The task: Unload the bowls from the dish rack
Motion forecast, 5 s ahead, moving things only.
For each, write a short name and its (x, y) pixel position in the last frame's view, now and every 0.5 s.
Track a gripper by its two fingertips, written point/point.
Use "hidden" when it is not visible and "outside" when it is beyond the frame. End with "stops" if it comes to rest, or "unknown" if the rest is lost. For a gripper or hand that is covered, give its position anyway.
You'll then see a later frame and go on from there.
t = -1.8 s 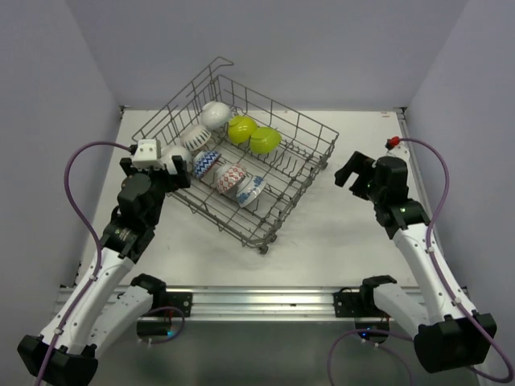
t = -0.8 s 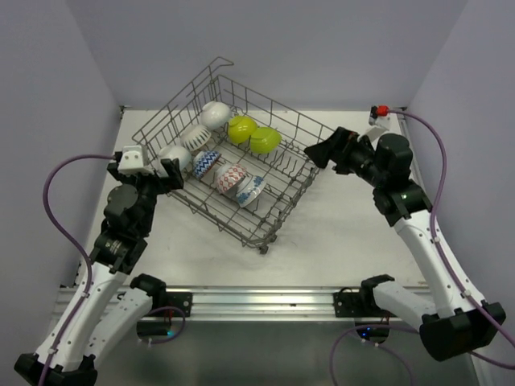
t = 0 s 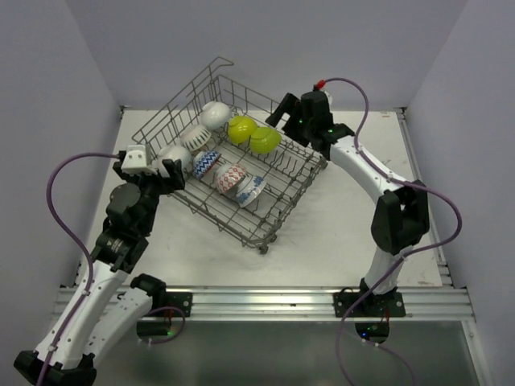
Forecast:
green bowl with white interior: (265, 140) (264, 141) (264, 141) (263, 141) (263, 141) (262, 136) (262, 147) (258, 153) (255, 159) (255, 166) (257, 171)
robot's left gripper: (149, 161)/(179, 159) (149, 161)/(182, 160) (154, 162)/(186, 161) (156, 162)/(188, 162) (157, 162)/(189, 162) (157, 162)/(190, 162) (167, 160)/(199, 164) (209, 160)/(233, 160) (231, 157)/(249, 155) (236, 167)/(246, 164) (237, 165)/(246, 162)
robot's right gripper: (268, 121)/(289, 134) (262, 131)/(284, 145) (262, 134)/(282, 148) (262, 133)/(276, 144) (264, 134)/(275, 144) (264, 128)/(275, 137) (263, 140)/(275, 147) (257, 151)/(268, 155) (253, 150)/(262, 153) (250, 150)/(257, 154) (251, 165)/(255, 167)

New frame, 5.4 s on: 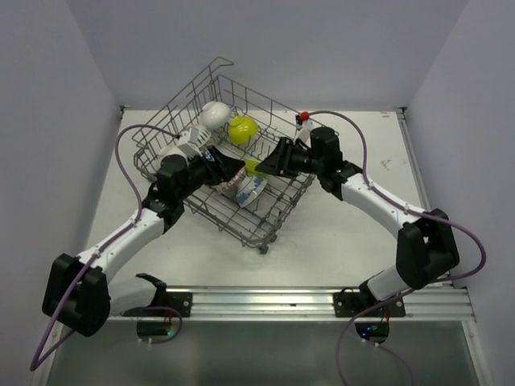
green bowl with white interior: (257, 166) (258, 165) (258, 165) (259, 165) (261, 158) (303, 135) (366, 119) (376, 148) (370, 158) stops
robot's left gripper: (229, 165)/(243, 162) (192, 159)/(219, 161) (175, 168)/(205, 170) (174, 170)/(204, 173) (173, 170)/(203, 173) (172, 171)/(202, 173) (168, 172)/(198, 174) stops
robot's right gripper: (256, 168)/(263, 170) (254, 141)/(266, 137) (252, 163)/(261, 158) (253, 165)/(259, 163) (254, 161)/(254, 161) (259, 137)/(260, 137) (361, 108)/(362, 108) (366, 149)/(367, 149) (359, 143)/(360, 144) (354, 150)/(359, 151) (350, 146)/(366, 152)

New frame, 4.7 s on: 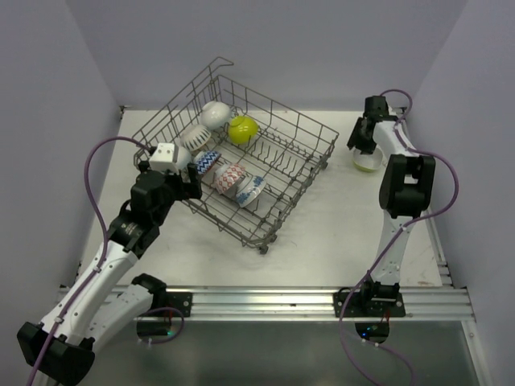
round lime green bowl: (242, 129) (242, 129) (242, 129) (242, 129) (242, 130) (242, 130) (241, 129) (239, 127) (238, 124) (237, 120) (241, 107)
robot's right gripper: (351, 149)/(361, 153) (353, 135)/(369, 142) (283, 97)/(304, 102) (250, 122)/(270, 130) (235, 120)/(256, 132) (241, 125)/(261, 138) (239, 119)/(257, 133) (237, 119)/(248, 130) (234, 119)/(240, 126) (232, 118)/(234, 121) (226, 113)/(227, 115)

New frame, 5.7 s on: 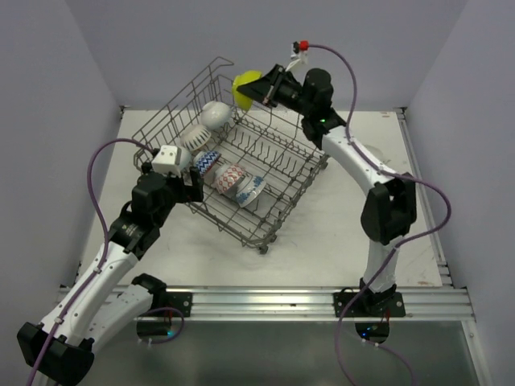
round lime green bowl: (246, 89) (356, 119) (378, 142) (378, 153) (376, 154) (374, 155) (376, 153) (380, 149) (378, 154) (374, 155) (373, 156)
robot's right gripper: (239, 89)/(240, 89) (359, 94)/(360, 95) (359, 153)/(361, 154) (362, 151)/(363, 152) (361, 152)/(362, 152) (350, 151)/(365, 155) (359, 154)/(362, 154) (365, 147)/(367, 148) (363, 155)/(365, 155) (360, 159)/(362, 159) (351, 156)/(364, 158)

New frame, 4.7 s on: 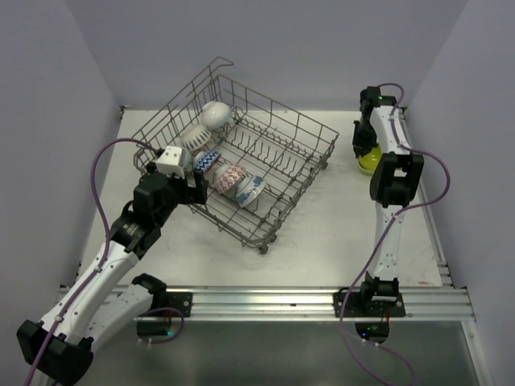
blue and white floral bowl: (251, 191) (251, 191) (251, 191) (251, 191) (251, 191) (251, 191) (251, 190) (251, 188) (252, 186) (251, 184) (251, 179)
robot's left gripper: (178, 176)/(207, 181) (177, 176)/(207, 180) (175, 175)/(205, 178) (173, 167)/(204, 169) (172, 171)/(203, 174) stops
robot's right gripper: (358, 157)/(360, 158) (350, 149)/(367, 152) (365, 126)/(387, 131) (288, 157)/(303, 158) (257, 186)/(275, 189) (243, 187)/(258, 192) (247, 188)/(255, 193) (250, 185)/(255, 189) (250, 184)/(253, 187) (246, 182)/(248, 184) (242, 174)/(244, 175)

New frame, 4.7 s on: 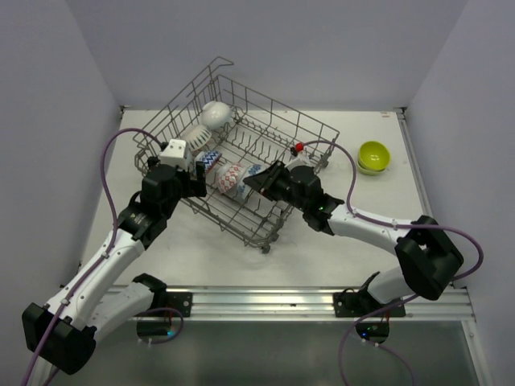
blue and white floral bowl: (251, 182) (250, 176) (260, 159) (333, 126) (383, 144) (386, 145) (379, 152) stops
robot's right gripper: (245, 179)/(247, 181) (241, 171)/(242, 172) (250, 155)/(252, 155) (321, 117)/(323, 118) (368, 137)/(370, 137) (369, 142)/(371, 143) (364, 153)/(365, 153) (360, 151)/(367, 152) (362, 142)/(374, 143) (327, 124)/(347, 126) (247, 167)/(265, 170)

